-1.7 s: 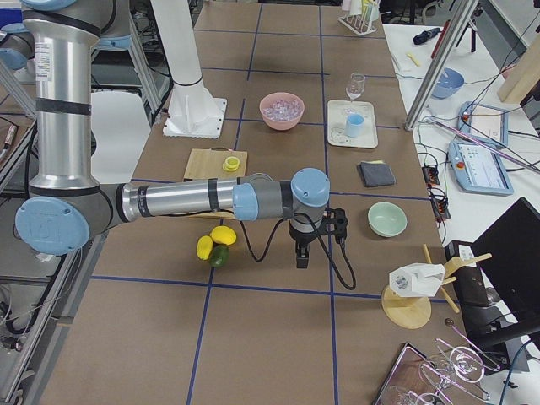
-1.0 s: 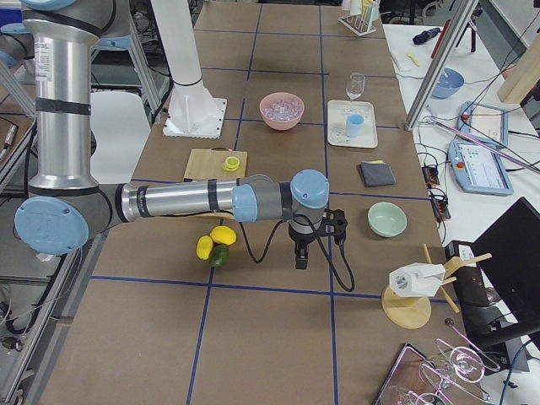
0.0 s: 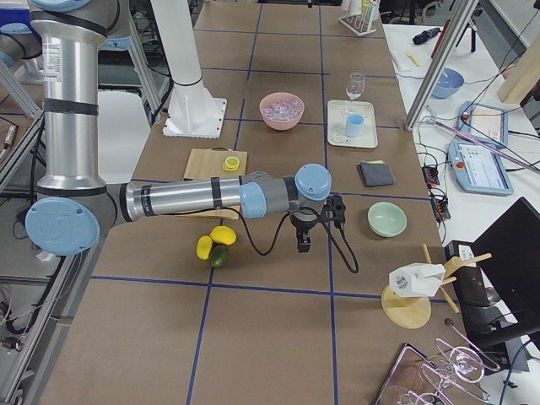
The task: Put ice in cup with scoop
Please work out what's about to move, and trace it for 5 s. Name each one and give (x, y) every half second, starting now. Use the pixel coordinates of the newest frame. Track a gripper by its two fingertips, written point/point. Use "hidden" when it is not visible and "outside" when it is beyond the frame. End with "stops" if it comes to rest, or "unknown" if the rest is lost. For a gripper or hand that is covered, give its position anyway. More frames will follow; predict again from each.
metal scoop: hidden hidden (300, 197) (300, 197) (300, 197) (300, 197) (300, 197) (300, 197) (300, 195) (301, 189) (303, 182)
robot's left gripper: (315, 10)/(308, 13) (313, 34)/(300, 35) (307, 63)/(289, 63) (295, 86)/(277, 87) (292, 94)/(275, 94) stops
robot's right gripper: (298, 219)/(301, 245) (297, 214)/(302, 239) (296, 207)/(301, 232) (291, 192)/(297, 216) (280, 181)/(287, 204) (268, 180)/(272, 201) (267, 176)/(266, 196) (265, 181)/(264, 199) (266, 189)/(264, 206) (266, 194)/(265, 205) (266, 195)/(266, 199)

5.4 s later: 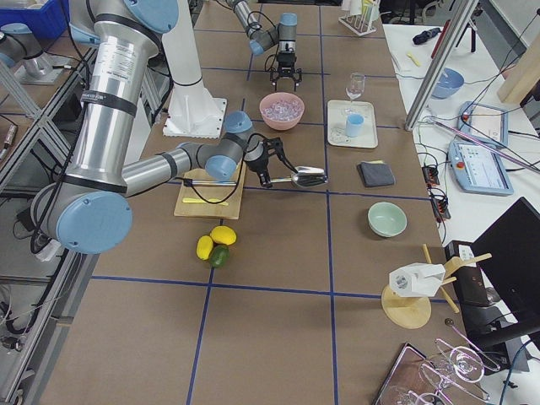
metal scoop: (304, 177) (301, 150) (298, 124) (292, 109) (283, 106) (275, 103) (272, 103) (270, 104) (271, 107) (272, 110) (273, 113)
robot's right gripper: (270, 178)/(271, 183) (267, 160)/(270, 164) (273, 132)/(277, 135) (269, 109)/(273, 111) (259, 105)/(263, 106) (257, 99)/(262, 101) (257, 98)/(262, 99) (256, 99)/(261, 100) (257, 101)/(261, 102) (258, 108)/(262, 109) (259, 118)/(263, 119)

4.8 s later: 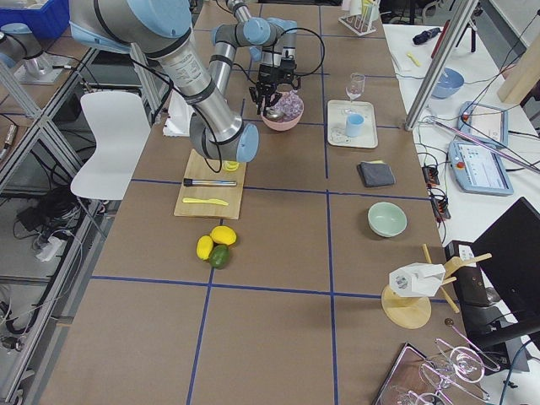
robot's right gripper: (259, 115)/(263, 116) (259, 120)/(263, 121) (259, 122)/(263, 124) (257, 127)/(262, 129) (257, 125)/(262, 127) (258, 125)/(263, 127) (258, 127)/(263, 129) (257, 126)/(261, 128) (258, 125)/(262, 128) (256, 121)/(260, 124) (255, 120)/(259, 123)

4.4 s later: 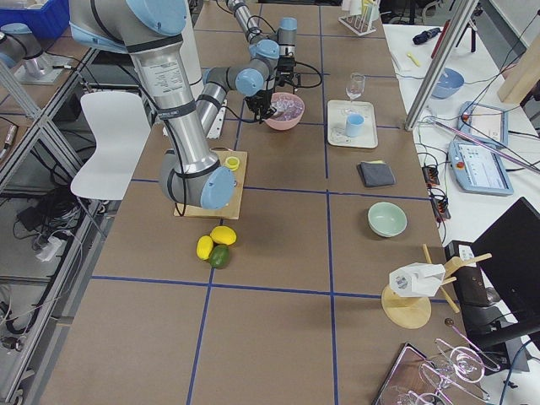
metal scoop: (276, 112) (276, 112) (275, 112) (275, 111) (275, 110) (276, 109) (278, 107) (285, 105) (295, 105) (305, 106) (316, 107)
robot's right gripper: (256, 121)/(261, 124) (255, 120)/(259, 123) (254, 117)/(258, 120) (255, 117)/(259, 119) (255, 116)/(259, 119) (257, 117)/(261, 120) (260, 117)/(264, 120) (263, 117)/(267, 120) (269, 115)/(272, 119) (286, 112)/(289, 115) (300, 109)/(302, 112)

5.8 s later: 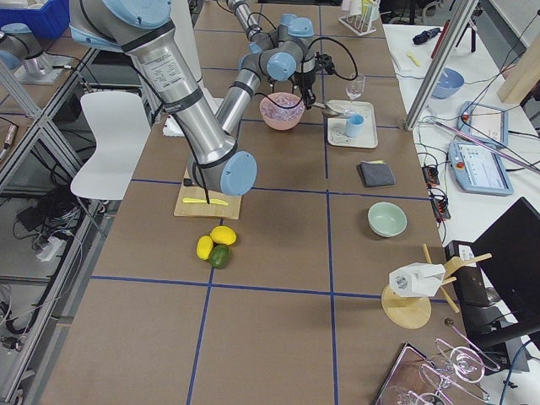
metal scoop: (333, 110) (336, 107) (331, 125) (325, 144) (318, 169) (312, 179) (305, 187) (301, 191) (297, 195) stops
robot's left gripper: (292, 96)/(274, 95) (292, 96)/(274, 95) (295, 93)/(278, 93) (307, 85)/(289, 86) (327, 67)/(309, 70) (336, 47)/(320, 51) (339, 34)/(327, 41) (337, 23)/(327, 32) (335, 22)/(326, 31) stops
robot's right gripper: (306, 106)/(308, 110) (309, 102)/(310, 105) (304, 111)/(304, 115) (296, 133)/(296, 137) (288, 160)/(287, 164) (279, 175)/(278, 179) (269, 182)/(269, 186) (265, 187)/(264, 191) (265, 192)/(264, 196) (263, 191)/(262, 199) (262, 181)/(260, 200)

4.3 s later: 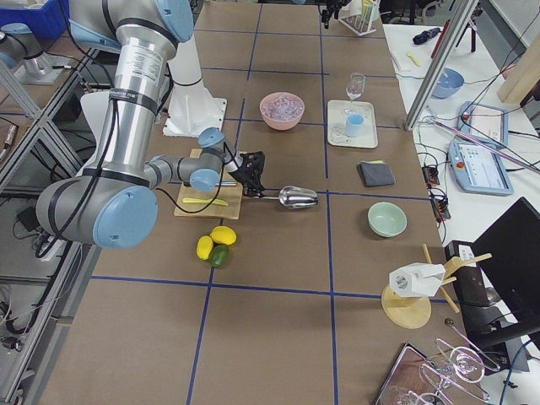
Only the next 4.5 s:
robot's left gripper: (335, 22)/(326, 31) (334, 21)/(325, 30) (333, 11)/(326, 20) outside/(320, 7) (314, 0)/(310, 6) outside/(307, 4) outside/(305, 2) stops
robot's right gripper: (264, 192)/(263, 197) (263, 185)/(260, 201) (264, 178)/(261, 197) (279, 188)/(278, 209) (297, 223)/(299, 247) (306, 236)/(310, 263) (306, 235)/(313, 263) (306, 237)/(313, 264) (307, 235)/(314, 263) (307, 231)/(315, 257)

